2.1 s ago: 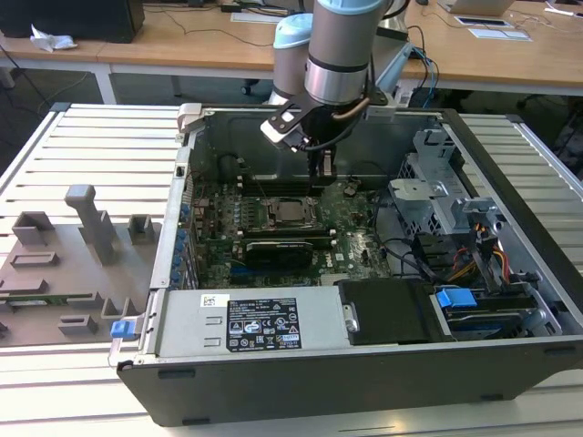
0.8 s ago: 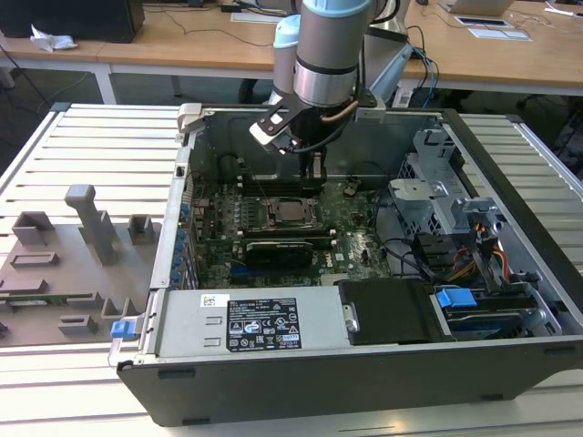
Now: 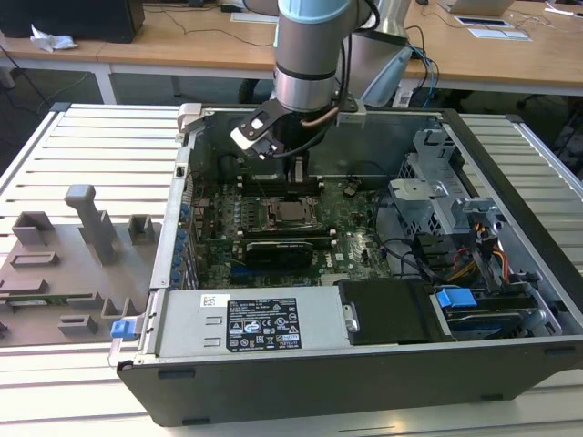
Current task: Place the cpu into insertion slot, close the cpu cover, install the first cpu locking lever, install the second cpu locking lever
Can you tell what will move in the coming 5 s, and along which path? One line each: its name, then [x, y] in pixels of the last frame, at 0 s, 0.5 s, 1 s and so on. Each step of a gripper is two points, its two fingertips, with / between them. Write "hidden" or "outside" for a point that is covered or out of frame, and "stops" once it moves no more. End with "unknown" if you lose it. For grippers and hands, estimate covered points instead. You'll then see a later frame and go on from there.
gripper: [290, 200]/[290, 200] [281, 202]/[281, 202] [276, 204]/[276, 204] [272, 206]/[272, 206] [270, 208]/[270, 207] [270, 209]/[270, 208] [280, 209]/[280, 208] [282, 206]/[282, 206] [287, 207]/[287, 207] [294, 210]/[294, 209] [298, 210]/[298, 210]

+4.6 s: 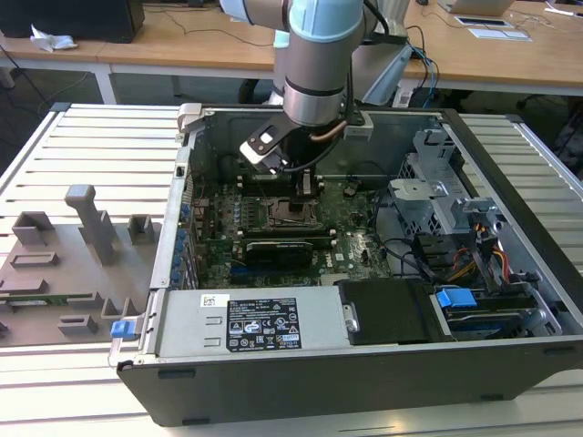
gripper: [295, 210]/[295, 210] [299, 210]/[299, 210] [300, 204]/[300, 204] [300, 200]/[300, 200] [300, 198]/[300, 198] [301, 194]/[301, 194] [301, 191]/[301, 190] stops

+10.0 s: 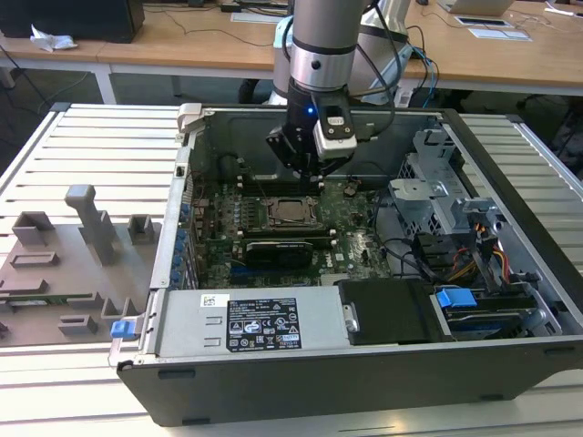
gripper: [305, 191]/[304, 191] [305, 191]/[305, 191] [306, 191]/[305, 191] [306, 191]/[305, 191] [306, 191]/[305, 191] [300, 191]/[299, 191] [284, 191]/[283, 191] [271, 191]/[271, 191] [259, 191]/[259, 191] [251, 190]/[250, 190] [247, 187]/[246, 187]

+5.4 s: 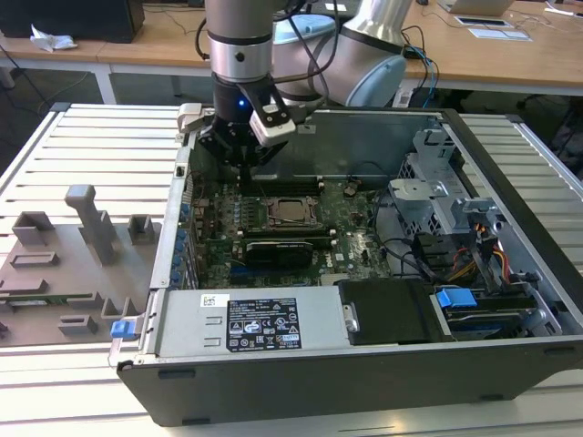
metal CPU locking lever: [261, 189] [261, 189] [262, 189] [263, 188] [267, 187] [275, 187] [281, 188] stops
gripper: [246, 184]/[245, 184] [245, 180]/[245, 180] [246, 176]/[245, 176] [251, 176]/[251, 176] [259, 176]/[258, 176] [268, 176]/[268, 176] [269, 179]/[269, 179] [269, 183]/[269, 183] [269, 187]/[269, 187] stops

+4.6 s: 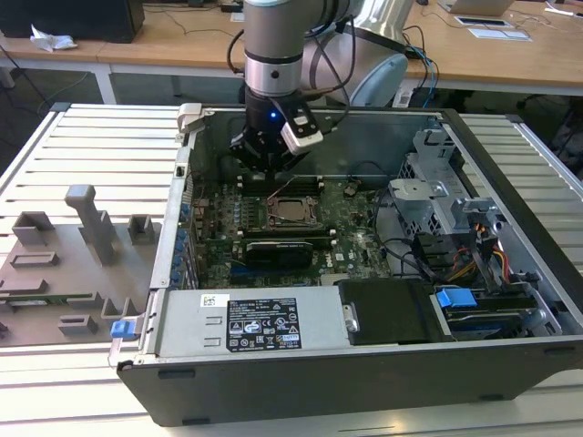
metal CPU locking lever: [281, 188] [281, 188] [282, 188] [284, 188] [285, 190] [286, 192] [286, 194] [287, 196] stops
gripper: [270, 189]/[270, 189] [272, 190]/[271, 190] [273, 191]/[273, 191] [276, 191]/[276, 191] [280, 192]/[280, 192] [284, 194]/[284, 194] [287, 195]/[286, 195] [289, 197]/[289, 197] stops

